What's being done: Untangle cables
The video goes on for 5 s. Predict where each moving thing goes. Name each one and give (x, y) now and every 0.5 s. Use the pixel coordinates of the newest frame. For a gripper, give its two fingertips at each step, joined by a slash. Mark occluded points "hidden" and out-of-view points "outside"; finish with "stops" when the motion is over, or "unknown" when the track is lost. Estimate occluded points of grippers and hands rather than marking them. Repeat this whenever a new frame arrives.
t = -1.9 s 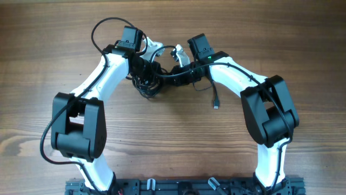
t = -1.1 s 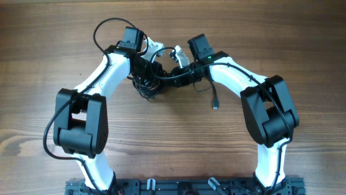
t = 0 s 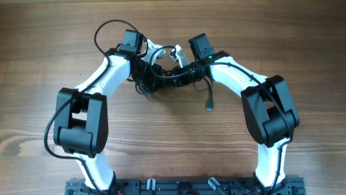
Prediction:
tangled black cables: (159, 82) (158, 82) (159, 81) (160, 81) (160, 82) (158, 86) (157, 87) stops
robot's left gripper: (161, 76)/(161, 76) (159, 75)/(159, 75) (153, 72)/(153, 72) (149, 70)/(150, 70) (147, 68)/(152, 69) (153, 71)/(159, 73) (152, 75)/(159, 78) (156, 73)/(162, 76) (160, 73)/(166, 77) (161, 73)/(163, 74) (161, 73)/(161, 73)
robot's right gripper: (164, 83)/(165, 83) (165, 82)/(165, 82) (165, 78)/(165, 78) (163, 75)/(164, 75) (166, 74)/(167, 74) (168, 85)/(168, 85) (165, 86)/(165, 86) stops

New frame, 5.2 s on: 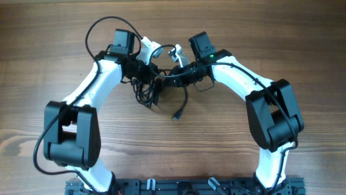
tangled black cables: (156, 88) (157, 85) (158, 77) (155, 79) (153, 81) (150, 81) (148, 78) stops
robot's left gripper: (159, 72)/(159, 72) (148, 68)/(148, 68) (130, 61)/(131, 62) (139, 63)/(145, 65) (132, 64)/(141, 65) (134, 65)/(142, 66) (136, 66)/(145, 67) (131, 64)/(139, 65) (126, 63)/(134, 61) (122, 62)/(124, 60) (144, 62)/(149, 56)
robot's right gripper: (164, 84)/(164, 84) (171, 78)/(171, 78) (174, 74)/(174, 74) (164, 82)/(165, 82) (165, 85)/(165, 85) (163, 82)/(163, 82) (157, 76)/(157, 76) (159, 79)/(159, 79) stops

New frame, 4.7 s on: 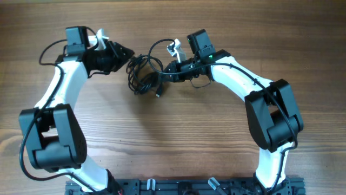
tangled black cables: (145, 76) (146, 78) (145, 79) (145, 79) (143, 79) (146, 72) (150, 73) (152, 75) (154, 74) (181, 60) (166, 59)
robot's left gripper: (131, 57)/(134, 53) (150, 59)/(156, 53) (146, 57)/(152, 51) (147, 60)/(151, 55) (147, 53)/(147, 53) (144, 43)/(144, 42) (135, 57)/(136, 56) (132, 72)/(135, 70) (122, 64)/(124, 63) (119, 67)/(119, 67) (149, 70)/(151, 70)
robot's right gripper: (159, 78)/(160, 78) (160, 78)/(160, 78) (157, 80)/(157, 80) (157, 80)/(157, 80) (159, 79)/(159, 79) (163, 78)/(163, 78) (166, 79)/(166, 79) (169, 80)/(169, 80) (178, 80)/(178, 80) (193, 54)/(193, 54) (180, 49)/(180, 49)

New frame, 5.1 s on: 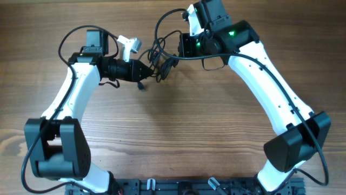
tangled black cables: (160, 60) (161, 60) (161, 61) (161, 63) (161, 67) (160, 66) (153, 62) (152, 64) (151, 67) (155, 61) (161, 62)
robot's left gripper: (151, 72)/(153, 72) (150, 68)/(157, 74) (154, 66)/(163, 72) (163, 70)/(164, 71) (163, 71)/(163, 71) (158, 67)/(158, 67) (142, 49)/(142, 49) (139, 47)/(139, 47) (136, 47)/(136, 45) (123, 68)/(136, 56) (108, 71)/(127, 59)
robot's right gripper: (180, 50)/(180, 49) (165, 47)/(165, 47) (159, 48)/(160, 48) (158, 48)/(159, 48) (159, 44)/(170, 46) (176, 55)/(196, 56) (154, 71)/(167, 62) (152, 73)/(162, 65) (159, 65)/(159, 65) (176, 52)/(176, 52) (193, 45)/(193, 46)

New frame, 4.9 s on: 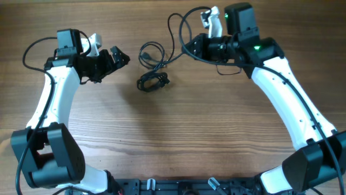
tangled black cables: (159, 61) (171, 67) (182, 67) (195, 67) (200, 74) (201, 76) (201, 76) (201, 76) (200, 76) (196, 79) (192, 81)
robot's left gripper: (110, 70)/(128, 59) (107, 72)/(126, 61) (107, 72)/(126, 61) (107, 72)/(126, 61) (107, 72)/(126, 61) (107, 72)/(126, 61) (114, 67)/(119, 65) stops
robot's right gripper: (185, 48)/(185, 48) (232, 57)/(232, 57) (270, 64)/(271, 65) (286, 71)/(286, 71) (267, 67)/(286, 76) (236, 74)/(245, 78) (185, 80)/(185, 80) (157, 101)/(157, 101) (178, 72)/(178, 72) (160, 93)/(161, 93) (160, 93)/(160, 93)

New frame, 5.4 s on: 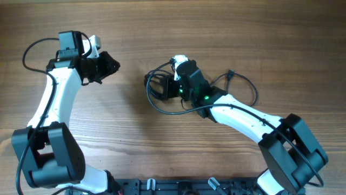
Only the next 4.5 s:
tangled black cables: (189, 83) (189, 83) (189, 83) (185, 83) (185, 82) (186, 80) (191, 79) stops
robot's left gripper: (114, 68)/(119, 65) (123, 80)/(129, 76) (145, 85)/(152, 80) (144, 95)/(148, 92) (142, 87)/(143, 87) (159, 83)/(160, 82) (165, 79)/(166, 79) (166, 72)/(166, 72) (161, 72)/(171, 72) (146, 69)/(160, 67)
robot's right gripper: (163, 81)/(163, 81) (168, 84)/(172, 83) (174, 84)/(175, 84) (186, 82)/(187, 82) (176, 82)/(177, 82) (173, 86)/(179, 86) (175, 86)/(181, 87) (175, 84)/(186, 85) (176, 80)/(189, 81) (175, 78)/(187, 80)

